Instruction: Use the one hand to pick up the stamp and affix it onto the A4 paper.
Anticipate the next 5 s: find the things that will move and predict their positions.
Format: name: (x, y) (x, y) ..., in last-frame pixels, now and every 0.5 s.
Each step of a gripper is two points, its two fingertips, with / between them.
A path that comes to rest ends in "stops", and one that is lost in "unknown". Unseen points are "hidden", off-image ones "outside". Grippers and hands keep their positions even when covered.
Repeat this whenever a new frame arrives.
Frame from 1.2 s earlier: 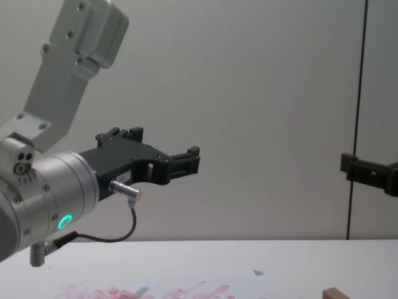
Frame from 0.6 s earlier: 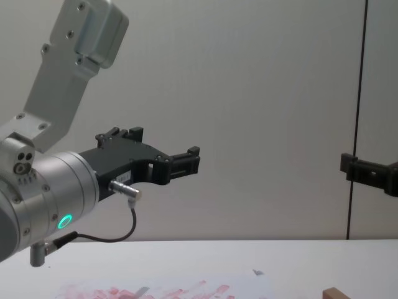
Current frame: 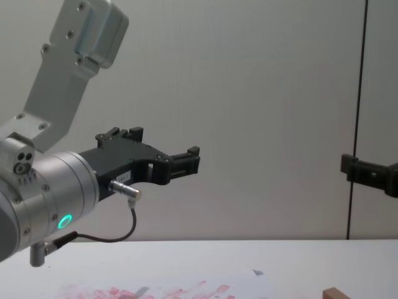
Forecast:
wooden stamp: (338, 298) (338, 298) (338, 298) (338, 298) (337, 298) (335, 298) (333, 298) (316, 284) (294, 260) (228, 255) hidden
right gripper: (346, 162)/(397, 145) (367, 192)/(397, 174) (360, 249)/(397, 229) (334, 283)/(386, 264) (321, 294)/(369, 279) (319, 296)/(353, 287) (317, 298)/(337, 296) (299, 283)/(320, 280) (274, 257)/(296, 250) (210, 254)/(231, 247) (170, 298)/(192, 298)

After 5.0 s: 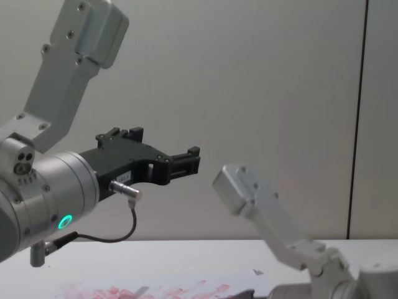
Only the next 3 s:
wooden stamp: hidden hidden (195, 278) (254, 262) (312, 267) (324, 286) (323, 296)
right gripper: (170, 298)/(192, 298) (171, 297)/(193, 293) (177, 275)/(198, 269) (235, 257)/(257, 251) (292, 263)/(315, 257) (305, 285)/(328, 278) (305, 296)/(327, 289)

